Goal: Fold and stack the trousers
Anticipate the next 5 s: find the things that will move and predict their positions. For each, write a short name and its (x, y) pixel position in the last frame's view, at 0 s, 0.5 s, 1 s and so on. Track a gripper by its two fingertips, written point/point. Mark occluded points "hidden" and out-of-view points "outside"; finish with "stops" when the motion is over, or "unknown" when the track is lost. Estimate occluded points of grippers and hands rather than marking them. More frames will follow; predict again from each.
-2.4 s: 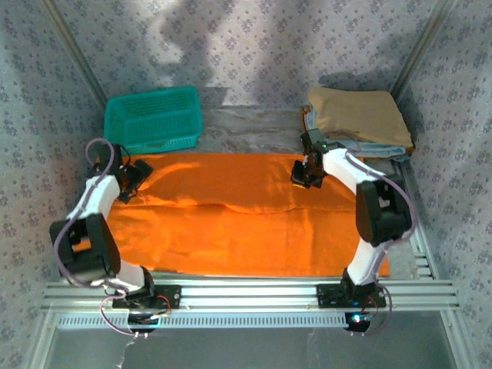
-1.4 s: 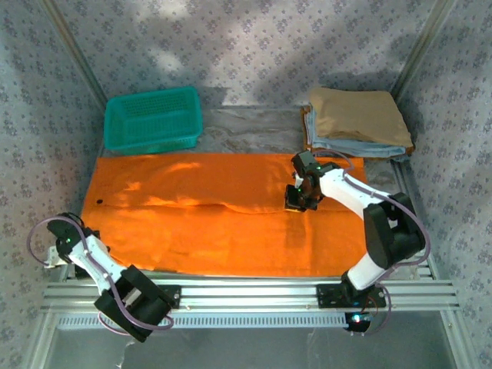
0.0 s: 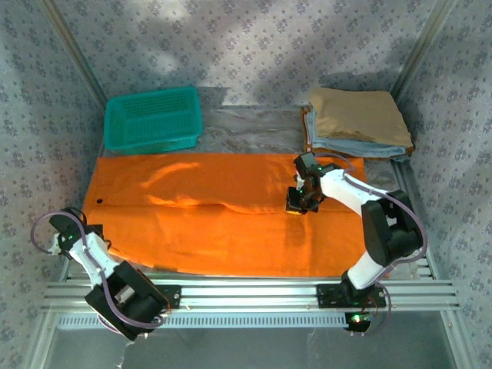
orange trousers: (233, 215) (234, 214) (235, 214) (235, 213) (235, 213) (238, 206) (237, 195) (232, 184) stops
robot's left gripper: (94, 244)/(94, 244) (101, 232)/(101, 232) (102, 226)/(102, 226) (104, 221)/(104, 221) (105, 220)/(105, 220) (104, 218)/(104, 218) (86, 186)/(86, 186) (98, 152)/(98, 152) (103, 143)/(103, 143) (109, 150)/(118, 135) (150, 178)/(153, 173)
robot's right gripper: (289, 210)/(291, 211) (325, 214)/(336, 222) (333, 241)/(343, 253) (318, 264)/(328, 276) (299, 266)/(308, 276) (307, 265)/(308, 265) (322, 208)/(322, 208) (321, 173)/(321, 173) (307, 147)/(315, 149) (295, 155)/(306, 155) (267, 170)/(268, 170)

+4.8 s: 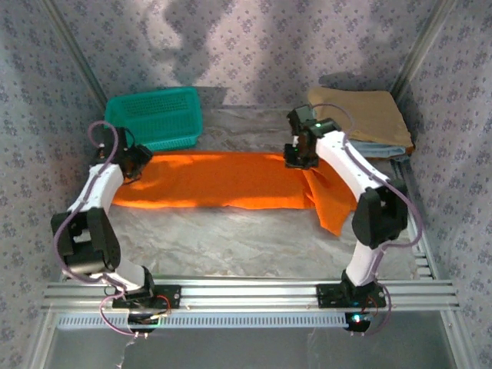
orange trousers: (231, 182) (231, 184) (232, 211) stops
robot's left gripper: (138, 166)/(146, 156) (148, 193)/(150, 191) (149, 226)/(150, 224) (147, 219)/(152, 207) (149, 217)/(155, 203) (148, 216)/(155, 203) (147, 216)/(153, 202) (146, 215)/(153, 201) (148, 213)/(155, 199) (155, 210)/(164, 195) (161, 208)/(169, 194)
robot's right gripper: (290, 166)/(295, 167) (267, 190)/(267, 190) (276, 221)/(279, 221) (336, 191)/(346, 207) (344, 200)/(346, 219) (341, 211)/(341, 211) (359, 197)/(359, 198) (355, 168)/(355, 168) (347, 166)/(357, 177) (367, 204)/(376, 215) (365, 218)/(366, 219)

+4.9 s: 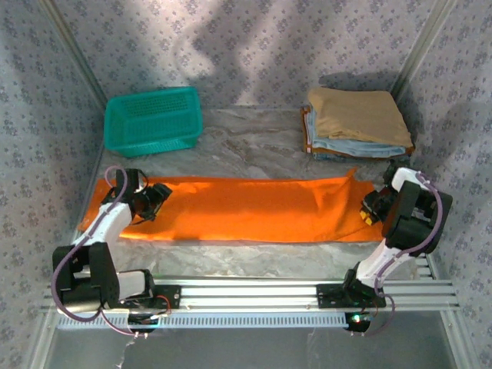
orange trousers: (231, 209) (231, 209) (231, 209) (231, 209) (231, 209) (231, 209) (233, 210) (236, 211) (236, 211) (237, 208) (239, 202)
robot's left gripper: (160, 208)/(169, 194) (161, 206)/(170, 192) (163, 206)/(171, 192) (163, 207)/(172, 193) (164, 207)/(172, 193) (164, 208)/(173, 194) (163, 204)/(171, 190) (163, 208)/(172, 194) (172, 232)/(184, 221) (182, 233)/(189, 228) (190, 216)/(190, 216)
robot's right gripper: (364, 218)/(367, 221) (362, 209)/(369, 217) (357, 220)/(362, 226) (357, 214)/(363, 221) (355, 209)/(363, 217) (357, 220)/(357, 220) (375, 232)/(377, 234) (354, 211)/(364, 220) (289, 241)/(305, 241) (284, 236)/(295, 232) (288, 230)/(289, 230)

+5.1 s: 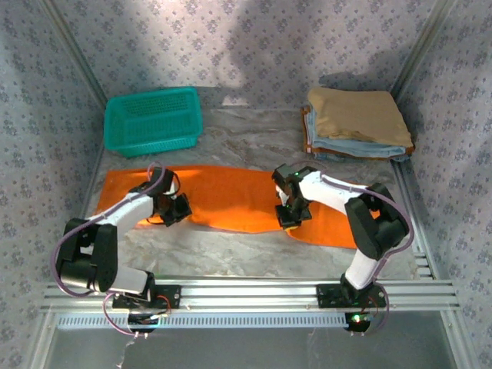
orange trousers: (239, 201) (239, 200) (240, 200) (239, 199) (237, 201) (235, 201) (228, 202) (222, 203) (224, 203) (221, 202) (205, 201)
robot's left gripper: (189, 214)/(189, 214) (183, 202)/(195, 196) (197, 192)/(208, 187) (187, 204)/(197, 196) (202, 198)/(213, 193) (206, 212)/(216, 206) (187, 216)/(200, 208) (184, 210)/(198, 202) (178, 208)/(192, 198) (179, 203)/(193, 194) (172, 202)/(185, 192)
robot's right gripper: (287, 228)/(287, 228) (276, 214)/(287, 215) (282, 205)/(288, 206) (296, 198)/(306, 200) (260, 214)/(260, 214) (270, 220)/(270, 220) (312, 196)/(325, 202) (349, 205)/(366, 218) (353, 207)/(354, 208) (366, 175)/(367, 177) (263, 169)/(264, 169)

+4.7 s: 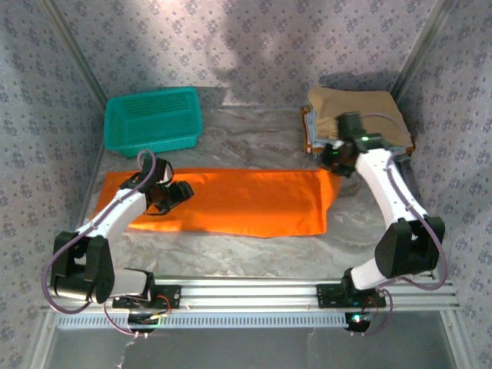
orange trousers: (217, 201) (201, 201) (199, 201) (198, 201) (198, 201) (198, 201) (198, 201) (198, 201) (208, 201) (231, 201) (266, 199)
robot's left gripper: (177, 204)/(190, 195) (168, 200)/(181, 190) (165, 198)/(177, 187) (162, 196)/(175, 183) (173, 192)/(187, 181) (161, 192)/(174, 179) (186, 200)/(200, 192) (204, 205)/(208, 203) (206, 206)/(209, 205) (186, 202)/(204, 192) (166, 215)/(176, 207)
robot's right gripper: (324, 166)/(326, 167) (238, 174)/(240, 174) (220, 185)/(222, 185) (203, 188)/(219, 190) (226, 187)/(227, 187) (203, 223)/(203, 223) (251, 179)/(260, 180) (286, 203)/(296, 207) (285, 214)/(288, 216) (316, 206)/(316, 206) (343, 174)/(343, 174)

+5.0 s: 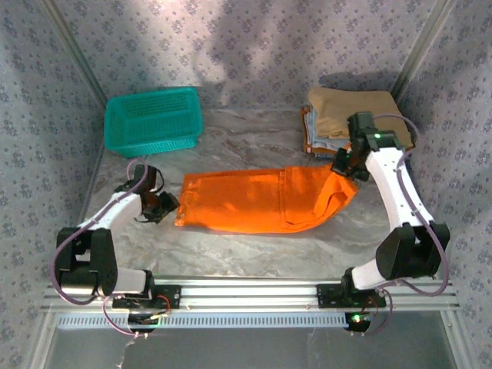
orange trousers: (266, 199) (244, 199) (237, 197) (236, 197) (235, 197) (235, 196) (241, 196) (271, 200) (268, 203) stops
robot's left gripper: (167, 215)/(176, 208) (187, 210)/(187, 210) (190, 208)/(190, 208) (161, 222)/(171, 211) (177, 200)/(189, 193) (196, 226)/(201, 223) (201, 207)/(204, 205) (240, 177)/(243, 176) (214, 167)/(230, 165) (235, 237)/(246, 241) (237, 236)/(244, 237)
robot's right gripper: (342, 174)/(342, 174) (256, 169)/(256, 169) (206, 192)/(206, 192) (179, 193)/(195, 193) (270, 176)/(271, 176) (272, 198)/(272, 198) (279, 207)/(280, 207) (280, 241)/(280, 241) (263, 238)/(263, 238) (272, 226)/(272, 226) (277, 234)/(278, 234)

